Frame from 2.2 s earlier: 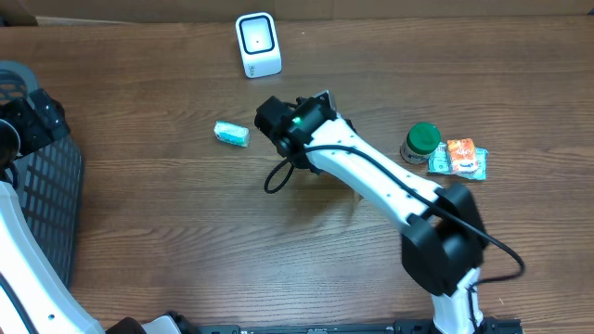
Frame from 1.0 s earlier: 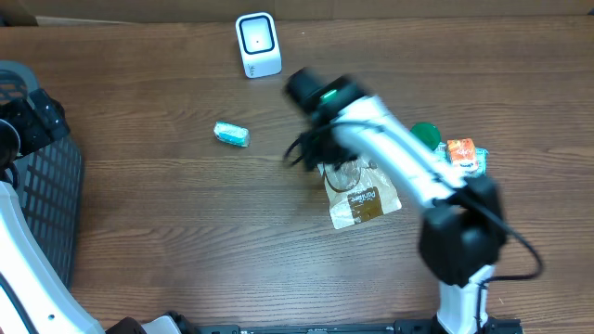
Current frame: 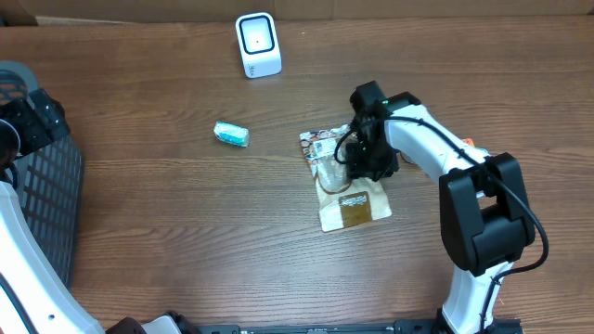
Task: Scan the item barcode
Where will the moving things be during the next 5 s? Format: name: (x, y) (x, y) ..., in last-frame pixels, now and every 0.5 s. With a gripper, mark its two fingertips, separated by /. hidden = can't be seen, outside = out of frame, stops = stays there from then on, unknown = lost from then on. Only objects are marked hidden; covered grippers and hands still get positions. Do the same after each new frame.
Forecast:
beige and brown snack pouch: (344, 178) (322, 186) (318, 187) (318, 187) (318, 187) (318, 187) (318, 187) (318, 187) (318, 187) (320, 188) (324, 188)
robot's left gripper: outside/(53, 111) outside/(53, 111) outside/(53, 111) outside/(53, 111) (41, 143)/(81, 104) (100, 116)/(101, 115) (211, 135)/(212, 135) (272, 154)/(272, 154) (287, 165)/(288, 165) (296, 171)/(296, 171) (299, 178)/(299, 178)
robot's right gripper: (349, 181)/(366, 178) (327, 192)/(347, 188) (357, 164)/(379, 163) (354, 168)/(378, 168) stops

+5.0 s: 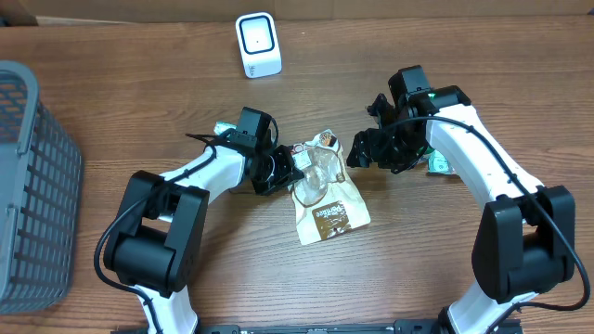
beige and brown snack pouch: (324, 188) (326, 188) (326, 188) (325, 189) (323, 191) (321, 192) (319, 192) (318, 193) (319, 194) (322, 183) (323, 171)
robot's left gripper: (299, 178)/(299, 178) (299, 180)/(299, 179) (299, 180)/(299, 180) (299, 180)/(299, 180) (300, 180)/(300, 180) (300, 180)/(300, 180) (300, 180)/(300, 180) (300, 180)/(300, 180) (279, 174)/(279, 174) (164, 115)/(165, 115) (72, 152)/(118, 121)
robot's right gripper: (351, 166)/(378, 166) (344, 183)/(371, 182) (336, 185)/(359, 183) (332, 192)/(354, 194) (316, 193)/(334, 196) (320, 189)/(328, 191) (312, 189)/(322, 191) (317, 190)/(319, 190) (318, 191)/(319, 191) (322, 176)/(323, 176) (325, 169)/(325, 169)

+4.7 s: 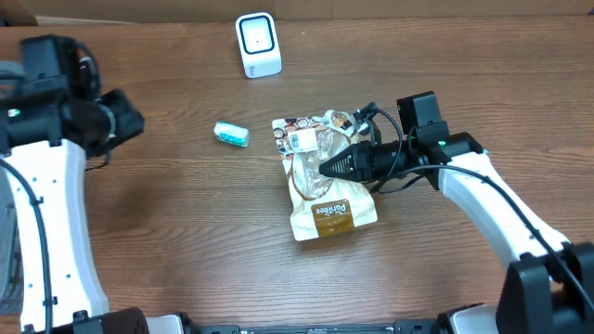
beige and brown snack pouch: (324, 175) (322, 168) (323, 160) (335, 149) (332, 69) (300, 31) (297, 33) (286, 36) (282, 45) hidden (485, 74)
robot's left gripper: (118, 132)/(137, 121) (68, 154)/(115, 122) stops
robot's right gripper: (323, 172)/(324, 172) (323, 164)/(324, 164) (322, 160)/(322, 160) (329, 158)/(330, 158) (327, 65)/(328, 65) (301, 24)/(301, 23) (301, 29)/(301, 28) (287, 32)/(288, 32) (286, 47)/(286, 46) (380, 11)/(381, 11) (507, 76)/(508, 76)

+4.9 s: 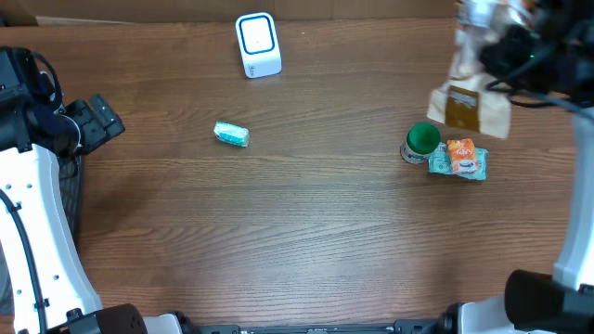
beige and brown snack pouch: (483, 63) (496, 117) (484, 132) (473, 147) (464, 160) (466, 160) stops
small teal tissue pack: (231, 134) (231, 134) (231, 134) (231, 134) (231, 134) (231, 134) (231, 134) (231, 134) (232, 134) (238, 137) (273, 136)
robot's right gripper: (491, 63)/(492, 64) (502, 119)/(503, 119) (490, 143)/(490, 144) (479, 139)/(495, 158) (503, 127)/(525, 149) (410, 87)/(439, 95) (257, 113)/(282, 101) (231, 130)/(247, 117) (233, 135)/(247, 124) (241, 138)/(242, 138) (287, 128)/(288, 127)

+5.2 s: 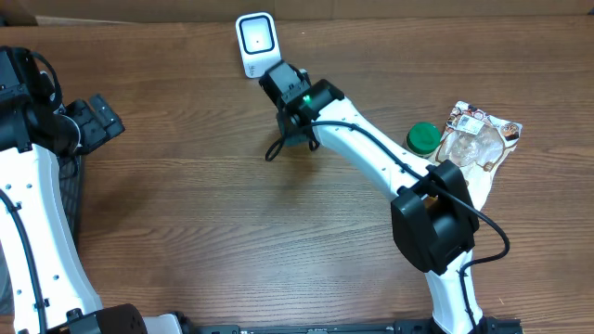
small teal tissue pack: (294, 134) (280, 161) (282, 160) (280, 159) hidden (298, 139) (294, 146) (293, 158) stops
robot's right gripper: (308, 130)/(308, 130) (287, 158)/(306, 150) (263, 161)/(271, 158) (256, 156)/(256, 156) (289, 171)/(289, 171) (320, 129)/(320, 129) (289, 133)/(289, 133) (287, 160)/(288, 159) (291, 150)/(294, 148) (273, 145)/(276, 144) (274, 167)/(276, 166)

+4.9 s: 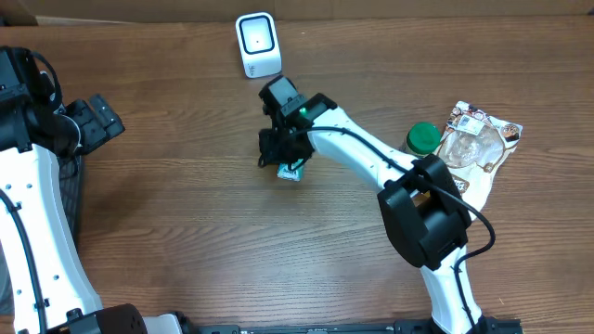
small teal tissue pack: (292, 163) (296, 161) (304, 155) (305, 153) (305, 153) (305, 153) (305, 153) (305, 153) (305, 155) (312, 141) (310, 103)
robot's right gripper: (270, 162)/(272, 161) (293, 165)/(296, 164) (302, 155)/(305, 154) (304, 159)/(310, 157) (336, 133)/(351, 132) (332, 138)/(350, 141) (309, 160)/(325, 163) (308, 162)/(322, 166) (311, 168)/(312, 168) (316, 152)/(316, 152) (316, 117)/(316, 117)

